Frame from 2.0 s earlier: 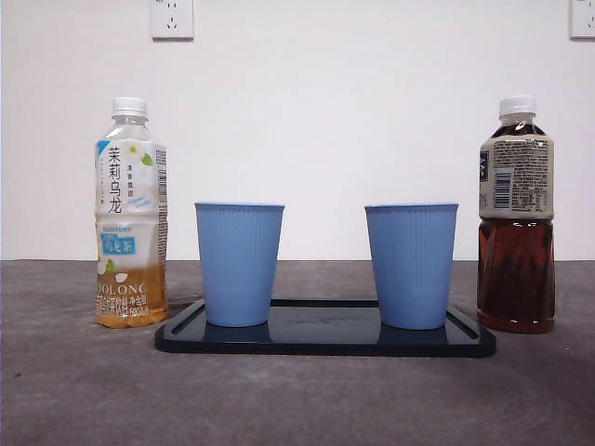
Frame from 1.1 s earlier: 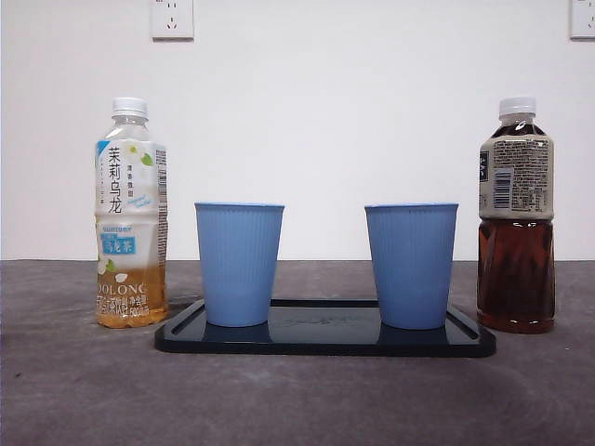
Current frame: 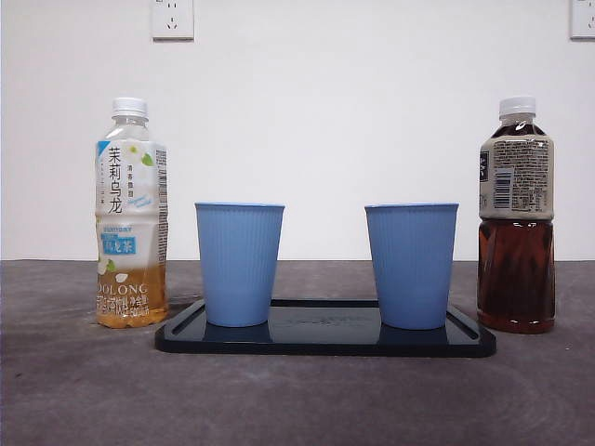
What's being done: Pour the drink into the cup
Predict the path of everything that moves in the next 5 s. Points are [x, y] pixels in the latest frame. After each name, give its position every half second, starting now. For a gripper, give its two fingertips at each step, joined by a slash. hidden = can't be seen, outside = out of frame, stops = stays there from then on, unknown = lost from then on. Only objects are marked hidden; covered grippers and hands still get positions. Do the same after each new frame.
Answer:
dark tea bottle: [516, 217] [516, 217] [516, 217] [516, 217] [516, 217] [522, 205] [547, 158] [554, 125] [552, 138] [546, 133] [545, 132]
right gripper: outside outside [534, 192]/[593, 215] [495, 219]/[559, 237] [480, 238]/[539, 249] [477, 230]/[529, 238] [513, 189]/[559, 188] [549, 167]/[581, 152] [582, 181]/[593, 160] [586, 169]/[593, 148] [586, 166]/[593, 146]

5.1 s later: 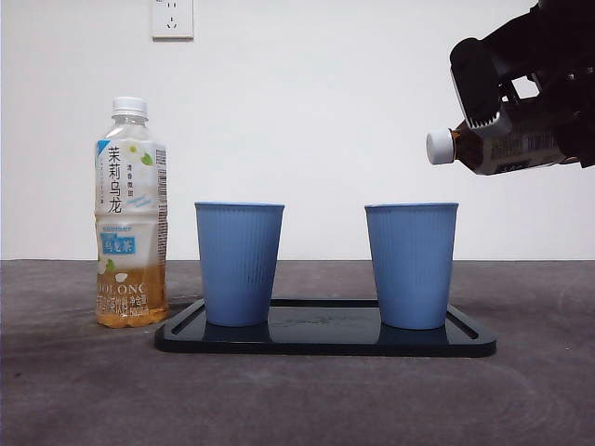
dark tea bottle: [545, 132] [544, 114] [548, 103] [531, 168] [514, 220] [517, 219] stops
left gripper: outside outside outside outside outside outside outside outside [113, 149]/[38, 181] [132, 242]/[56, 258] [157, 241]/[86, 252]
right gripper: [586, 166]/[593, 146] [557, 154]/[587, 148] [517, 141]/[563, 135] [490, 196]/[541, 197] [473, 242]/[528, 243] [469, 237]/[539, 239] [485, 215]/[560, 223] [503, 173]/[578, 204] [472, 18]/[528, 97] [483, 6]/[538, 87] [490, 17]/[546, 100]

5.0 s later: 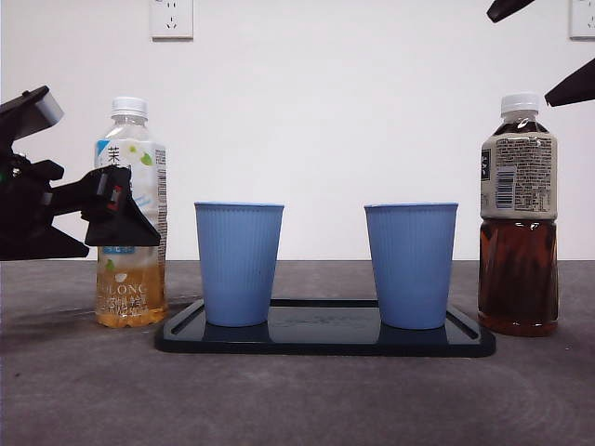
jasmine oolong bottle with white label: [131, 216] [131, 216] [124, 214] [100, 200] [86, 140] [92, 134] [101, 142] [106, 142] [113, 133] [86, 70] [94, 157]
left gripper: [158, 241]/[87, 252] [166, 240]/[101, 251] [163, 232]/[110, 242] [134, 224]/[81, 223] [93, 174]/[54, 158] [69, 172]/[45, 154] [75, 176]/[58, 155] [80, 176]/[63, 156] [108, 171]/[84, 154] [121, 99]/[71, 98] [136, 180]/[81, 188]
right gripper: [490, 18]/[547, 100] [491, 19]/[547, 99] [491, 20]/[546, 98] [492, 21]/[545, 99] [498, 29]/[550, 104] [503, 35]/[552, 108] stops

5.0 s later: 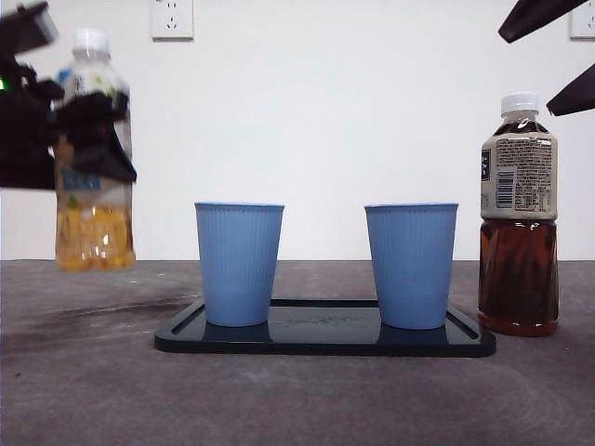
jasmine oolong bottle with white label: [93, 154] [111, 205] [112, 215] stops
left gripper: [135, 177]/[80, 185] [149, 224]/[99, 232] [153, 237]/[94, 246] [140, 220]/[60, 233] [83, 166]/[17, 186] [39, 143]/[0, 167] outside outside outside outside outside
right gripper: [502, 37]/[549, 110] [503, 39]/[551, 110] [505, 44]/[553, 111] [507, 49]/[557, 113] [514, 70]/[573, 117] [535, 103]/[590, 134] [555, 124]/[593, 155] [557, 125]/[593, 156] [557, 125]/[593, 156] [557, 125]/[593, 156] outside

